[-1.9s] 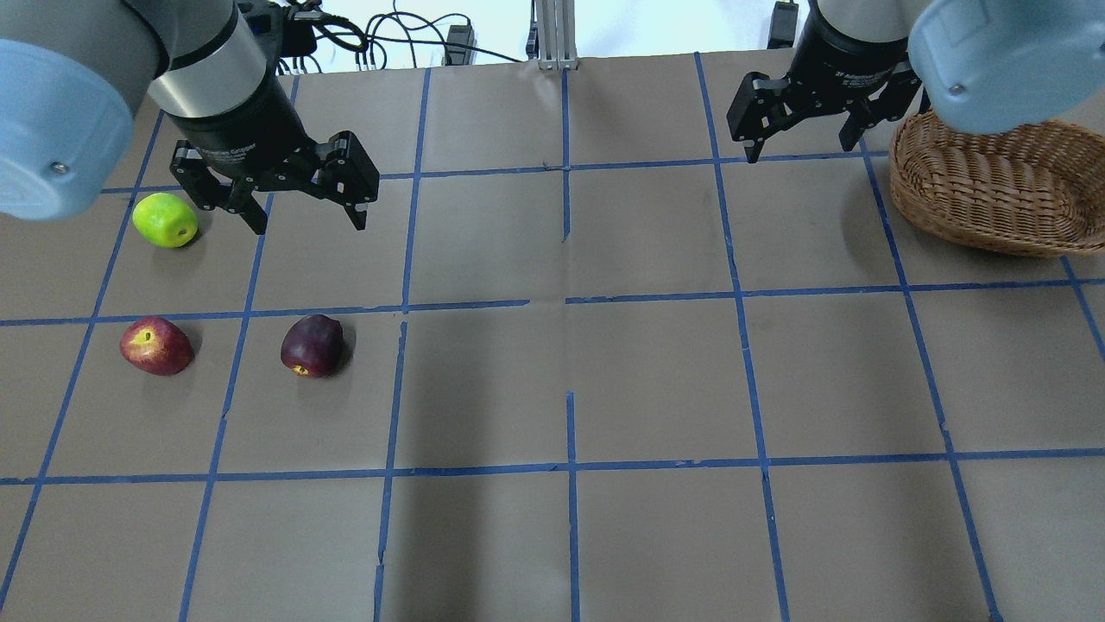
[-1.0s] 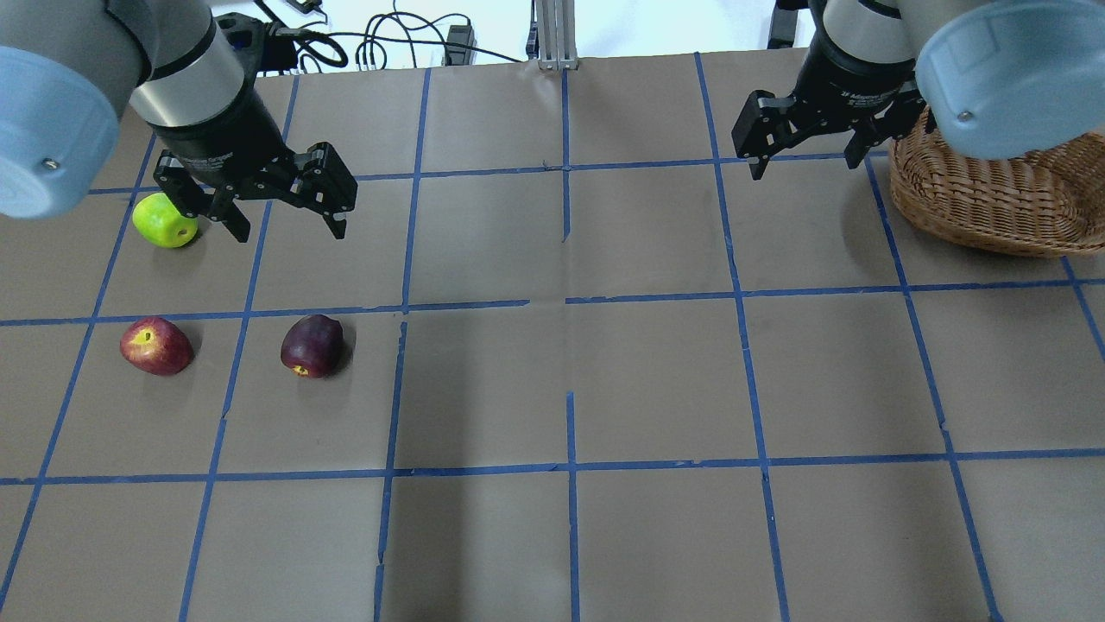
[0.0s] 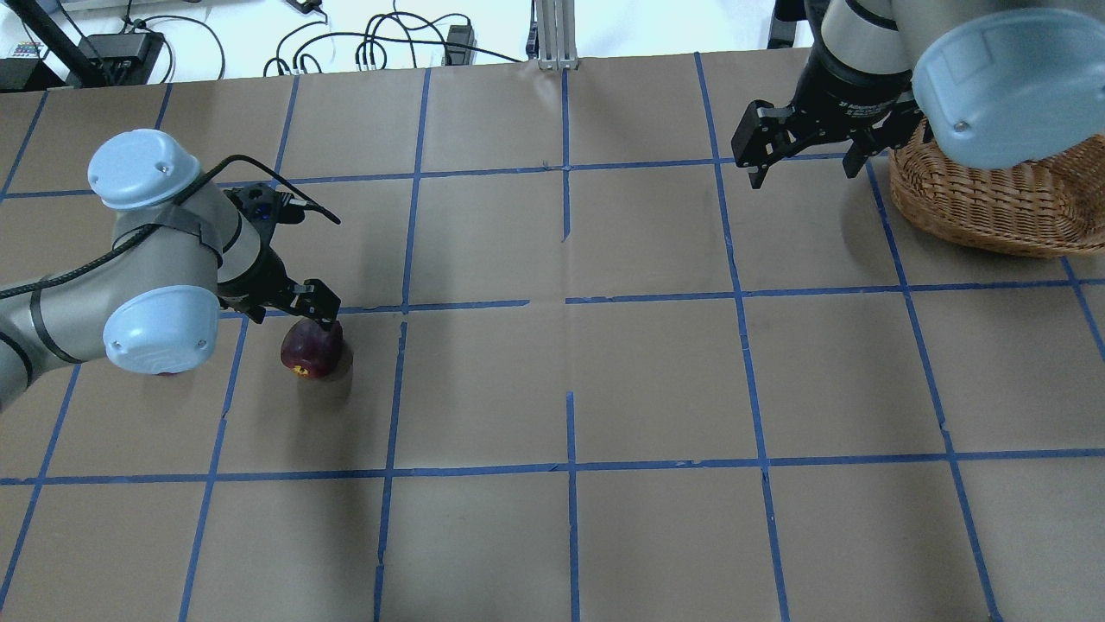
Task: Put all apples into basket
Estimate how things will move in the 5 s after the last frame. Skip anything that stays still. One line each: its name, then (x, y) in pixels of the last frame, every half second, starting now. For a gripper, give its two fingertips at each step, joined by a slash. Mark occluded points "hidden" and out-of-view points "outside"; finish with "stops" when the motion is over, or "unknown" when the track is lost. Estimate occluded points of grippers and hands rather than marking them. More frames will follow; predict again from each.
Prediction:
dark purple apple: (312, 346) (312, 346) (324, 322) (443, 292) (533, 293) (566, 299) stops
robot's left gripper: (266, 316)/(328, 322) (291, 350)/(348, 356) (305, 335)/(350, 338) (411, 283)/(458, 280) (531, 299)/(577, 289) (538, 303)/(595, 286) (460, 239)/(518, 214) (270, 223)/(333, 216) (154, 271)/(210, 276) (126, 312)/(178, 326) (130, 333)/(181, 348)
robot's right gripper: (757, 181)/(843, 172) (757, 182)/(844, 172) (757, 181)/(844, 172) (757, 181)/(843, 172) (757, 181)/(843, 172) (764, 180)/(851, 171) (768, 168)/(855, 160) (677, 204)/(754, 195) (559, 259)/(626, 248) (544, 283)/(604, 275) (542, 301)/(599, 296)

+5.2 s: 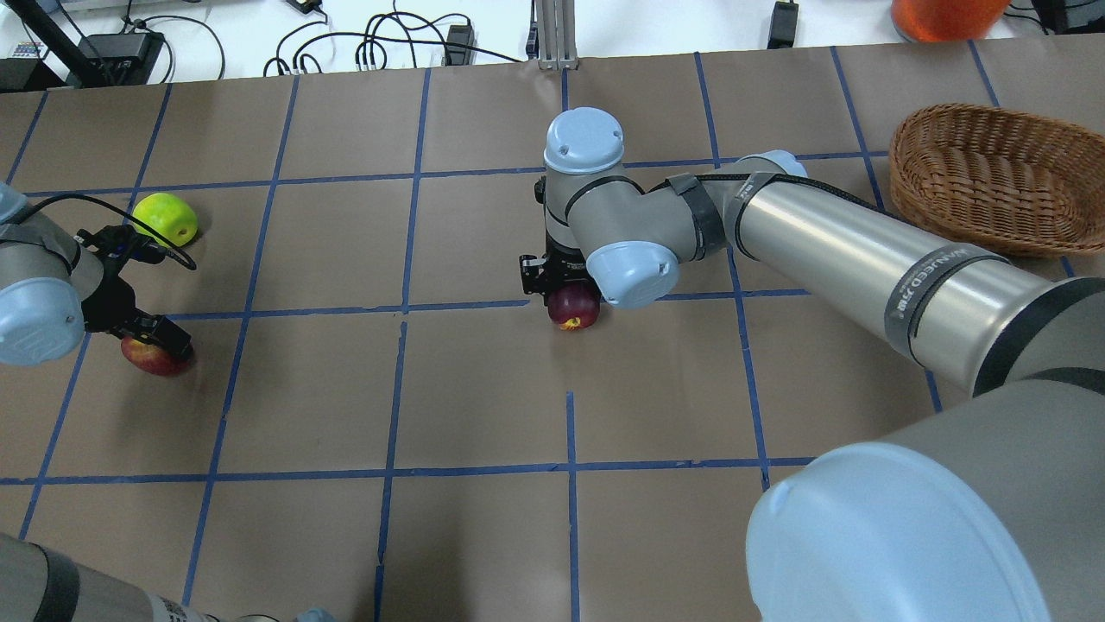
dark purple apple: (572, 301) (669, 224) (892, 168) (1055, 183) (1041, 188) (1031, 185) stops
red apple: (155, 346) (153, 340) (251, 309) (418, 281) (509, 287) (558, 292) (558, 292) (558, 292) (558, 292) (561, 293) (564, 280)
robot's left gripper: (137, 340)/(187, 354) (138, 333)/(180, 344) (213, 285)/(259, 287) (396, 286)/(442, 273) (524, 309)/(568, 287) (527, 284)/(579, 252) (427, 217)/(483, 187) (233, 189)/(294, 182) (134, 196)/(189, 201) (125, 197)/(165, 222) (144, 202)/(167, 238)
robot's right gripper: (551, 301)/(596, 297) (694, 174)/(743, 171) (956, 130)/(1006, 121) (1026, 183)/(1079, 172) (1049, 166)/outside (994, 142)/(1054, 124) (845, 135)/(903, 119) (642, 176)/(706, 171) (525, 251)/(588, 249) (536, 293)/(596, 288) (538, 303)/(590, 298)

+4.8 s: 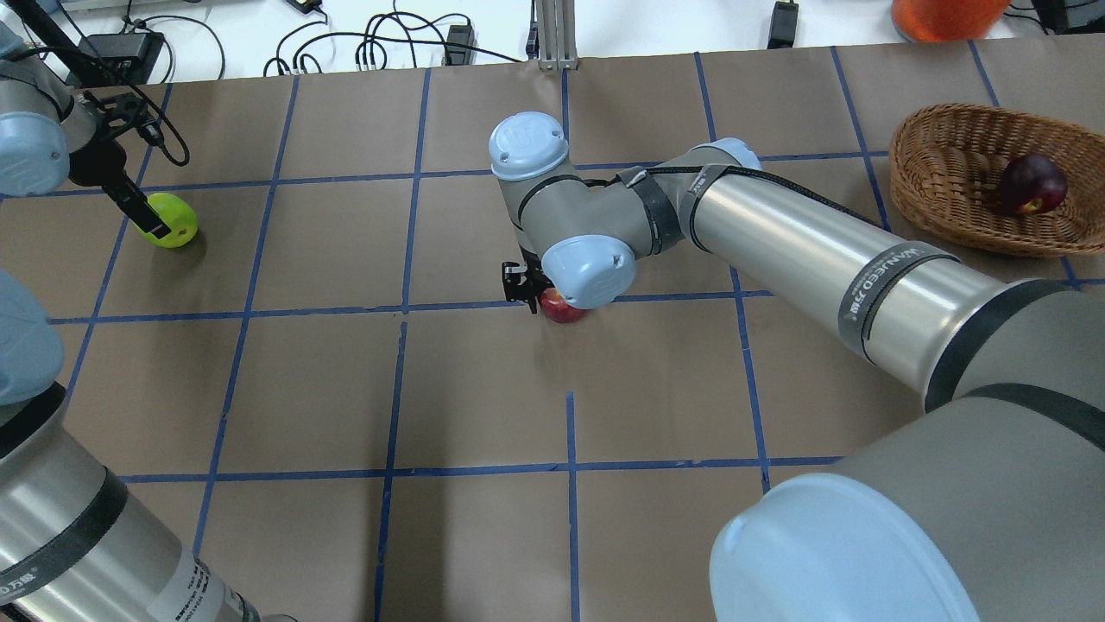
red apple: (563, 294) (601, 243) (804, 134) (996, 147) (980, 166) (965, 179) (960, 178) (955, 177) (953, 176) (953, 176) hidden
green apple: (166, 219) (167, 221) (166, 218) (164, 218) (202, 217) (269, 226) (391, 258) (514, 289) (560, 302) stops
robot's left gripper: (137, 198)/(164, 232) (153, 208)/(174, 244) (148, 200)/(171, 236) (146, 196)/(171, 231) (159, 209)/(188, 227) (252, 230)/(294, 227) (421, 261)/(466, 247) (526, 298)/(572, 283) (513, 277)/(575, 257) (410, 258)/(483, 245) (296, 243)/(381, 242)
robot's right gripper: (539, 308)/(598, 301) (558, 254)/(609, 252) (782, 142)/(839, 132) (973, 155)/(1028, 139) (983, 178)/(1035, 164) (990, 155)/(1054, 137) (923, 123)/(983, 102) (849, 130)/(908, 113) (805, 151)/(864, 139) (676, 197)/(739, 186) (580, 263)/(644, 251)

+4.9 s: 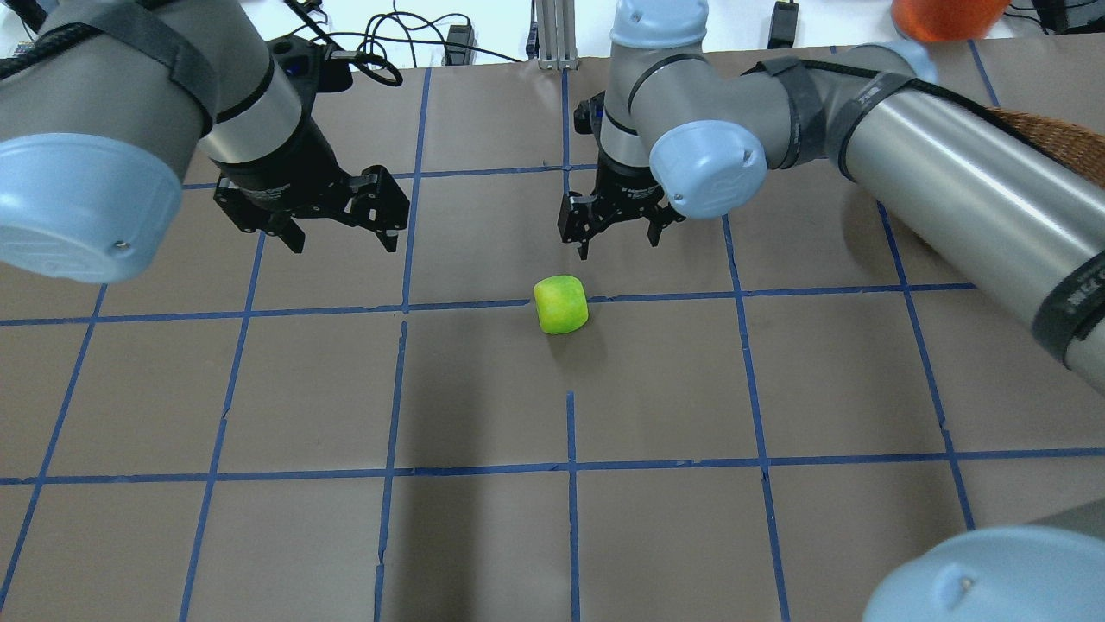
green apple: (559, 304) (564, 306) (574, 292) (585, 276) (626, 257) (830, 218) (1034, 180) (1089, 188) stops
robot's left gripper: (306, 245)/(390, 244) (260, 229)/(350, 225) (261, 209)/(354, 203) (261, 200)/(353, 192) stops
robot's right gripper: (587, 255)/(651, 243) (556, 298)/(618, 288) (540, 307)/(600, 302) (541, 301)/(586, 297) (600, 222)/(649, 223) (835, 134)/(888, 132) (1044, 149)/(1095, 133) (1087, 179)/outside (1083, 168)/outside (915, 125)/(989, 112) (752, 191)/(836, 186)

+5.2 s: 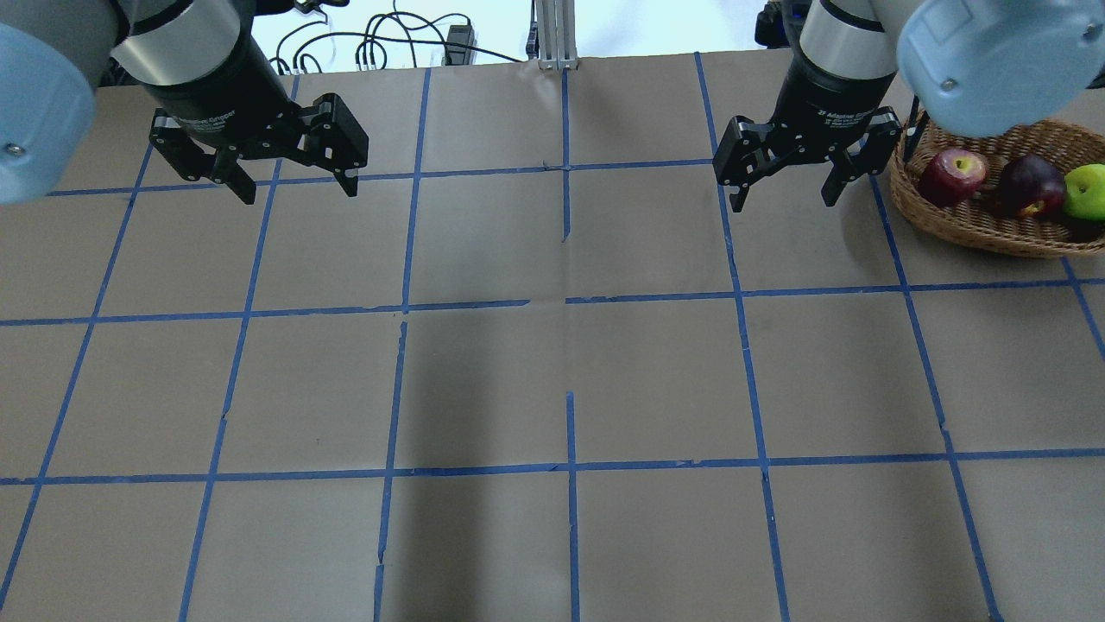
robot's right gripper: (738, 205)/(822, 200) (745, 176)/(833, 167) (772, 172)/(860, 165) (771, 173)/(859, 166) (771, 174)/(859, 167) (771, 174)/(859, 167) (771, 174)/(859, 167) (771, 174)/(859, 167) (770, 175)/(858, 168) (763, 176)/(851, 169) (794, 175)/(885, 162)

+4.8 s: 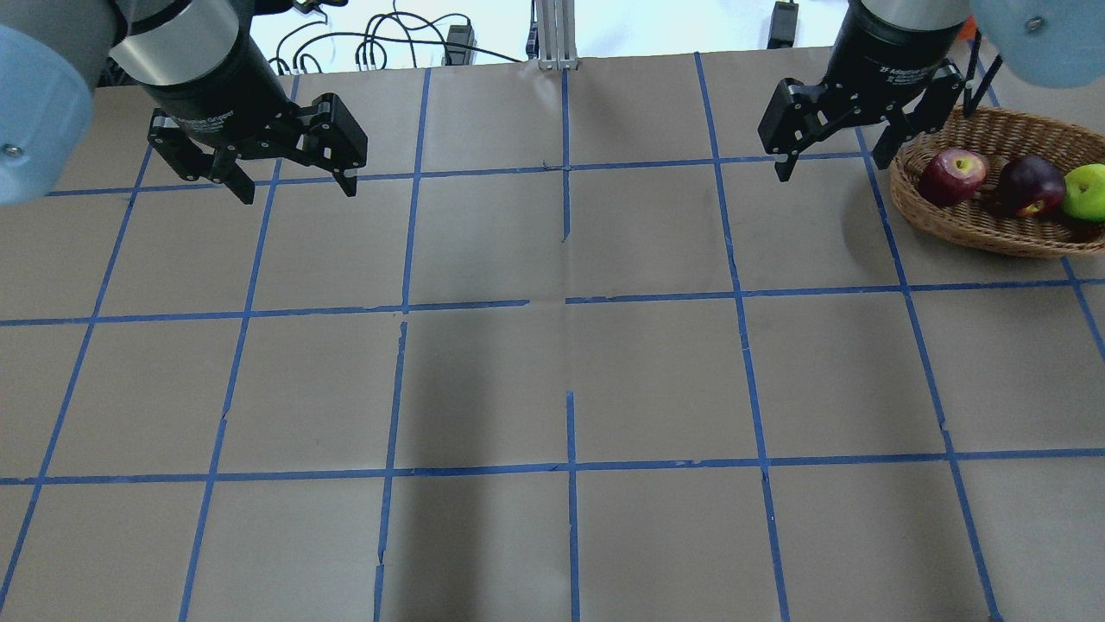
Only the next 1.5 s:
robot's right gripper: (781, 175)/(871, 165) (771, 176)/(860, 168) (758, 174)/(845, 169) (758, 174)/(845, 169)

